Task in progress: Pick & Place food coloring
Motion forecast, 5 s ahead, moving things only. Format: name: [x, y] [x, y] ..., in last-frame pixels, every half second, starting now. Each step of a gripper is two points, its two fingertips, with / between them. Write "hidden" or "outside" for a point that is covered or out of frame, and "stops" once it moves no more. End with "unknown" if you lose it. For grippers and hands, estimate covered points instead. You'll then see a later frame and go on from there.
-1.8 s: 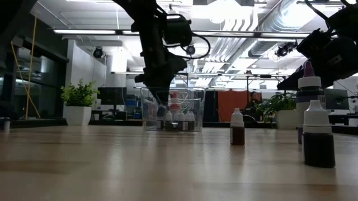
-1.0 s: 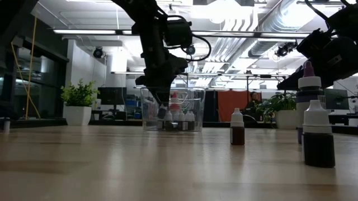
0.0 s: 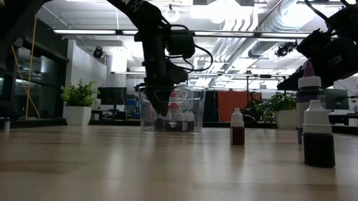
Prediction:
left gripper: [160, 115]/[164, 116] [160, 115]/[166, 116] [163, 107]/[171, 106] [180, 77]/[187, 72] [181, 47]/[184, 46] [193, 56]/[197, 54] [215, 65]/[219, 63] [231, 81]/[235, 79] [227, 98]/[231, 97] [229, 108]/[233, 107] [236, 110]/[240, 108]

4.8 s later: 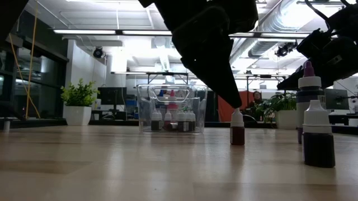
small red dropper bottle: [237, 127] [237, 127] [237, 127] [237, 127] [237, 127] [237, 127] [237, 127] [235, 127] [225, 116] [202, 78] [181, 29]
left gripper: [235, 108]/[239, 106] [236, 112]/[241, 110] [238, 115]/[243, 113] [237, 124]/[241, 124] [239, 125]/[243, 125] [241, 124]/[244, 124] [240, 124]/[244, 124] [237, 123]/[240, 123] [227, 111]/[230, 110] [202, 73]/[206, 72] [181, 25]/[185, 24]

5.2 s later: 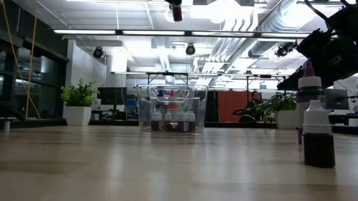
small dark dropper bottle: [155, 121] [155, 121] [155, 121] [155, 121] [155, 121] [155, 121] [155, 121] [155, 121] [155, 121] [148, 121] [146, 121]
small red dropper bottle: [177, 9] [169, 33] [169, 58] [167, 74] [169, 81] [166, 92] [164, 105] [163, 112] [162, 116] [158, 119] [157, 119]
clear plastic bin: [172, 108] [172, 108] [172, 108] [172, 108] [172, 108] [172, 108] [172, 108] [172, 108] [172, 108] [164, 108] [163, 108]
left gripper: [176, 5]/[180, 4] [169, 31]/[173, 30] [169, 55]/[173, 55] [167, 73]/[171, 73] [169, 79]/[173, 80] [166, 89]/[171, 89] [162, 100]/[167, 100] [161, 109]/[166, 109] [159, 113]/[164, 114] [154, 116]/[159, 116] [152, 115]/[164, 115]

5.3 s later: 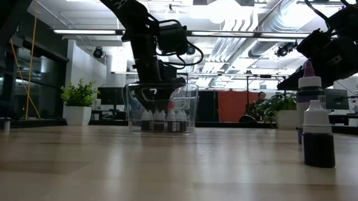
left gripper: [151, 114]/[167, 114] [162, 91]/[177, 92] outside outside [246, 24]/[254, 22] [257, 58]/[262, 44] [277, 72]/[287, 65] [297, 86]/[314, 83] [307, 87]/[330, 84] [307, 108]/[327, 106] [310, 114]/[331, 113]

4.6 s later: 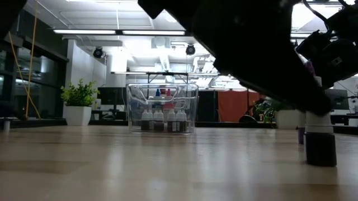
small black dropper bottle: [320, 134] [320, 134] [320, 134] [320, 134] [320, 134] [321, 134] [308, 117] [276, 92] [226, 61] [181, 36] [165, 51]
left gripper: [307, 112]/[327, 111] [310, 115]/[332, 113] [314, 117]/[337, 116] [318, 119]/[339, 117] [320, 120]/[334, 118] [322, 121]/[331, 119] [309, 107]/[315, 105] [277, 85]/[284, 83] [227, 54]/[232, 53] [181, 31]/[186, 30] [165, 48]/[170, 47]

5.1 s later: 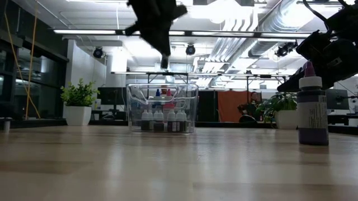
small black dropper bottle: [165, 59] [167, 88] [167, 95] [167, 103] [167, 110] [167, 115] [167, 119] stops
left gripper: [164, 56]/[169, 55] [164, 84]/[170, 84] [164, 91]/[170, 91] [164, 98]/[171, 98] [164, 106]/[171, 106] [162, 108]/[172, 108] [159, 108]/[174, 108] [185, 60]/[200, 61] outside outside outside

